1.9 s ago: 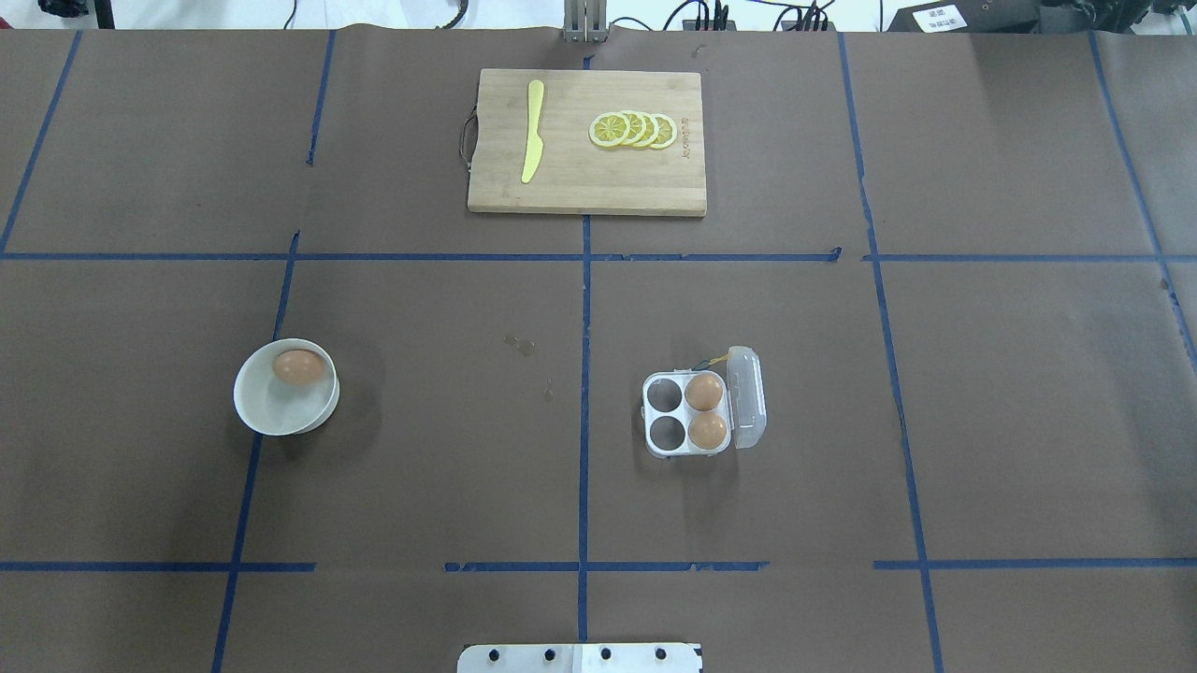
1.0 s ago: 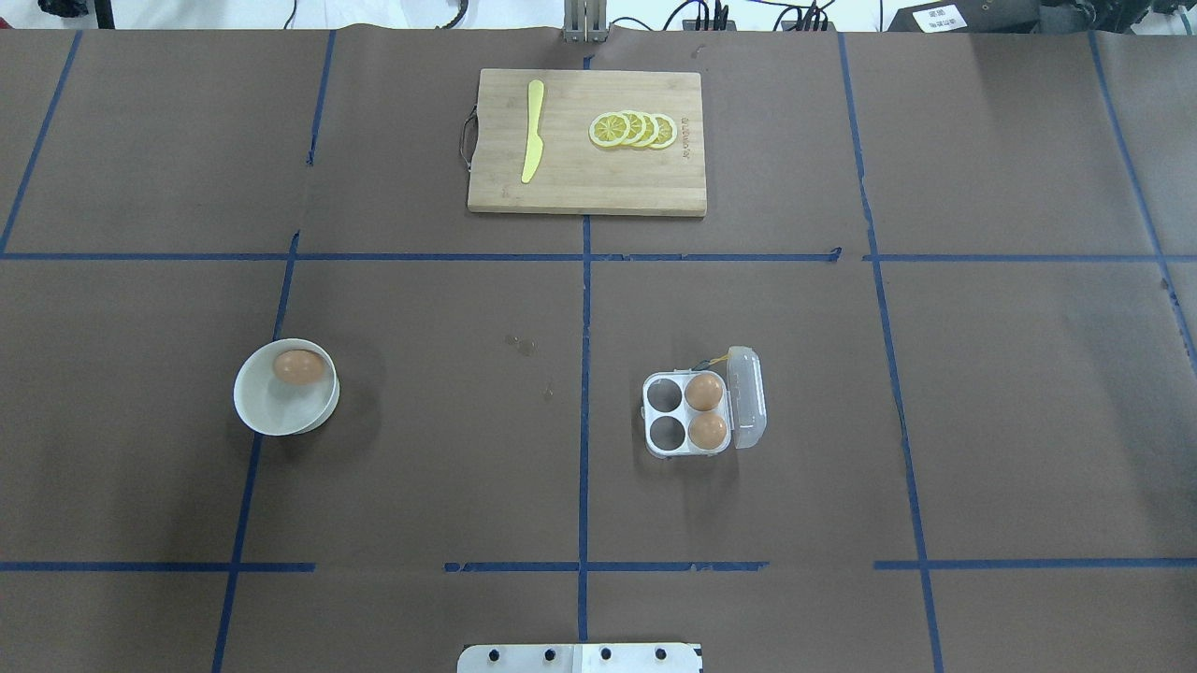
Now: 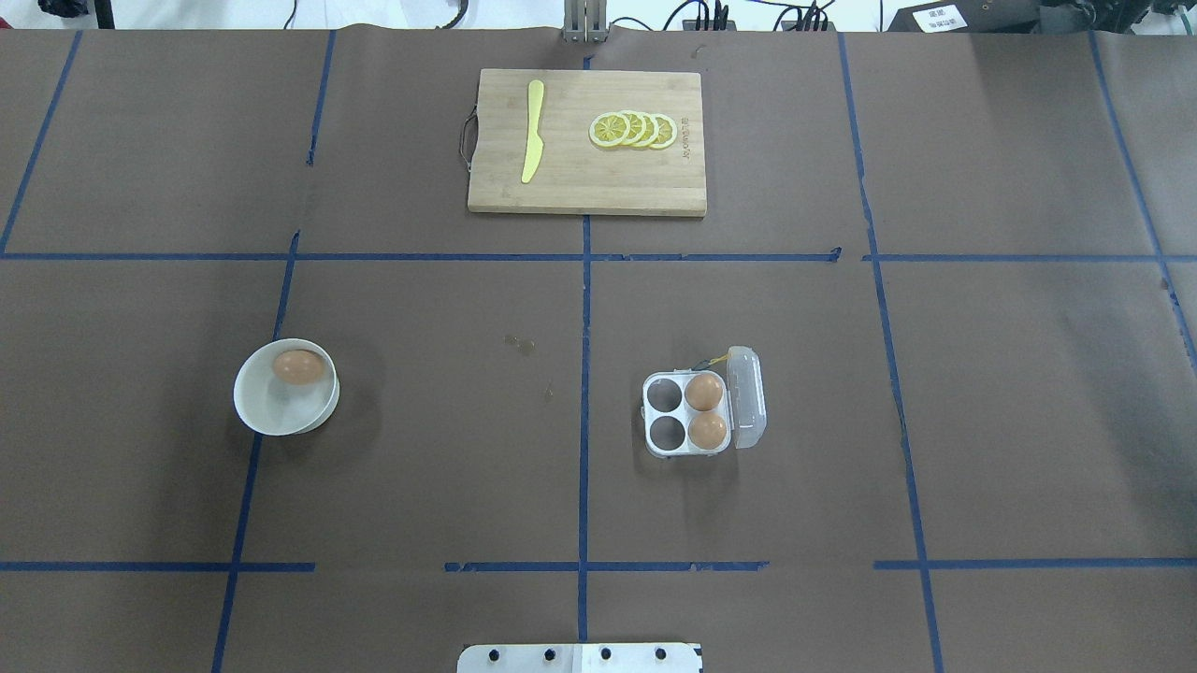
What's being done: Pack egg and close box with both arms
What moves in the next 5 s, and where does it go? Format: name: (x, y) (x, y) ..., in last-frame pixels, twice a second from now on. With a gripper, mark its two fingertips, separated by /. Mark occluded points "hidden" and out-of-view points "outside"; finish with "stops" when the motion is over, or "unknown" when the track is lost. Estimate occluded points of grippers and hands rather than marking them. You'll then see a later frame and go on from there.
robot's left gripper: outside outside (135, 219)/(177, 271) (228, 272)/(263, 332) (249, 301)/(278, 363) (259, 315)/(285, 376) (275, 336)/(298, 392) (280, 342)/(301, 396) (283, 346)/(304, 399) stops

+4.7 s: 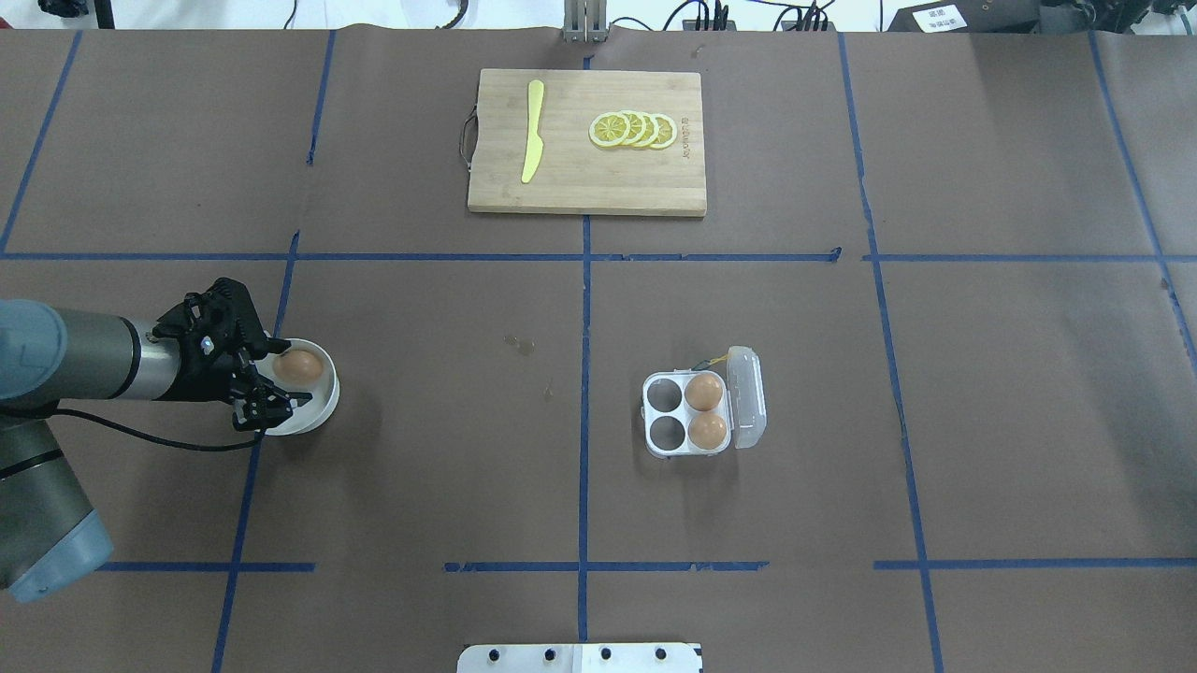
brown egg: (297, 366) (300, 369) (302, 371) (305, 375) (308, 380) (311, 382) (312, 384) (321, 381) (336, 365) (427, 357) (538, 357)
robot's left gripper: (289, 348)/(308, 397) (287, 350)/(306, 399) (288, 355)/(306, 403) (299, 363)/(316, 409) (307, 364)/(323, 409) (312, 369)/(324, 404) (313, 368)/(324, 399) (320, 377)/(329, 409) (334, 353)/(343, 386) (415, 332)/(429, 361) (534, 349)/(554, 377)

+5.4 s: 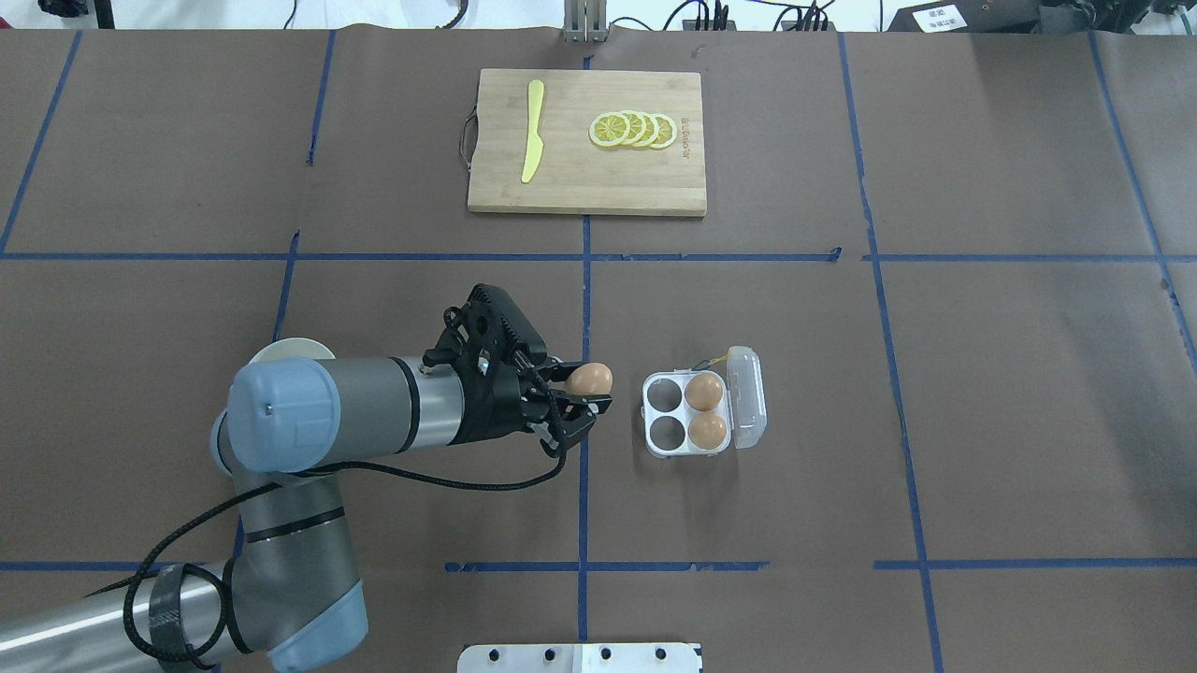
brown egg: (587, 381) (635, 412) (648, 411) (658, 406) (669, 405) (680, 404) (683, 413) (684, 422) (668, 432) stops
robot's left gripper: (584, 371)/(606, 400) (628, 402)/(652, 431) (655, 401)/(677, 433) (654, 392)/(674, 425) (667, 391)/(687, 423) (674, 392)/(694, 423) (676, 399)/(696, 430) (676, 407)/(697, 440) (678, 406)/(699, 441) (671, 385)/(703, 435) (621, 333)/(661, 392)

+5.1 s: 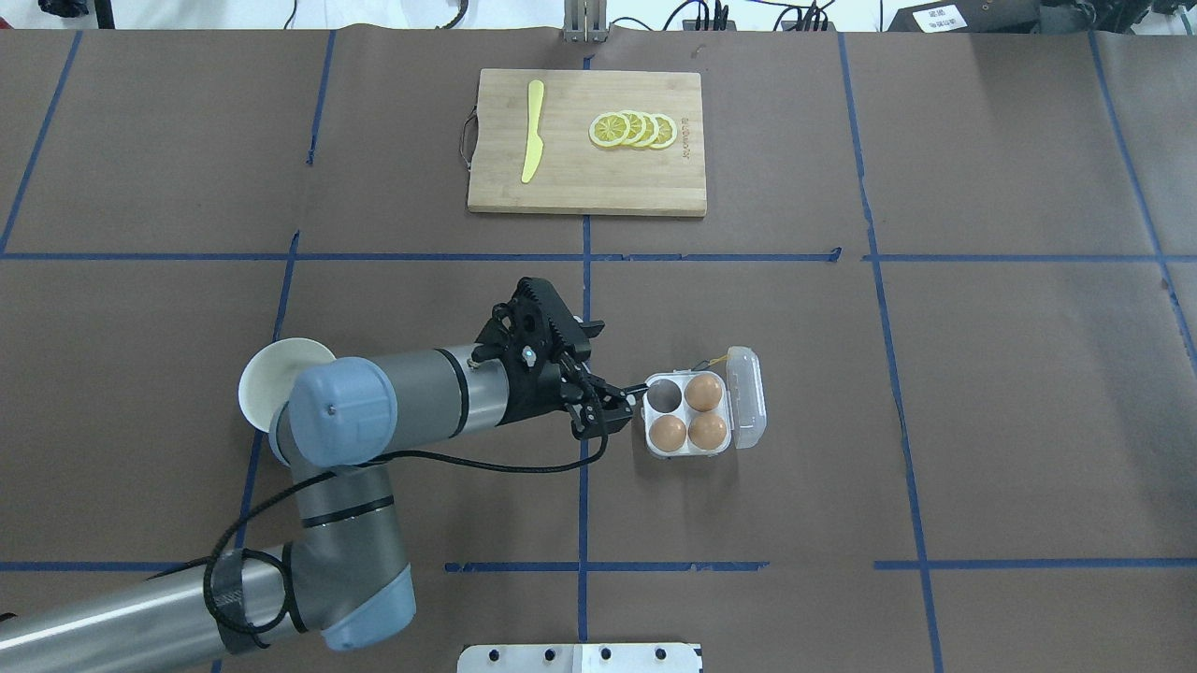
robot's left gripper: (604, 328)/(643, 387) (468, 278)/(510, 331) (261, 198)/(323, 236) outside/(76, 212) outside outside stops
robot's right gripper: outside outside outside outside outside (1191, 207)/outside (1053, 246)/(1122, 248) (913, 308)/(985, 310) (787, 362)/(858, 367) (665, 376)/(738, 386) (724, 340)/(801, 349)

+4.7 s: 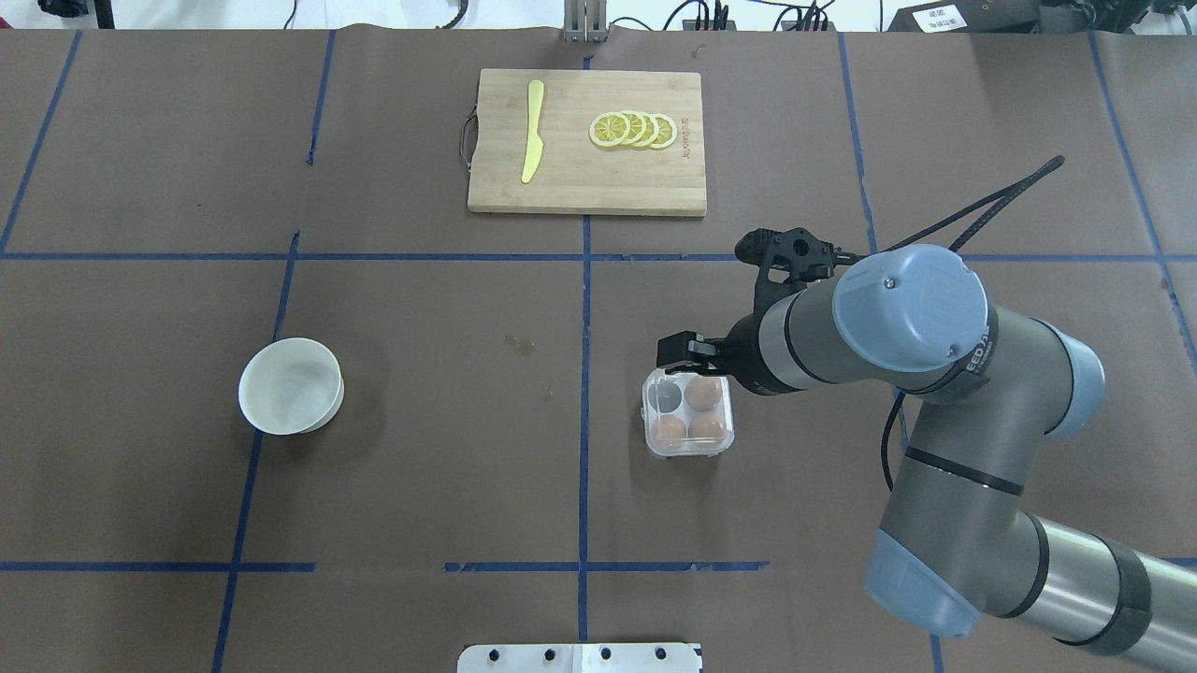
robot's right gripper: (672, 365)/(745, 376) (763, 325)/(842, 328) (988, 271)/(1068, 256) outside outside outside stops

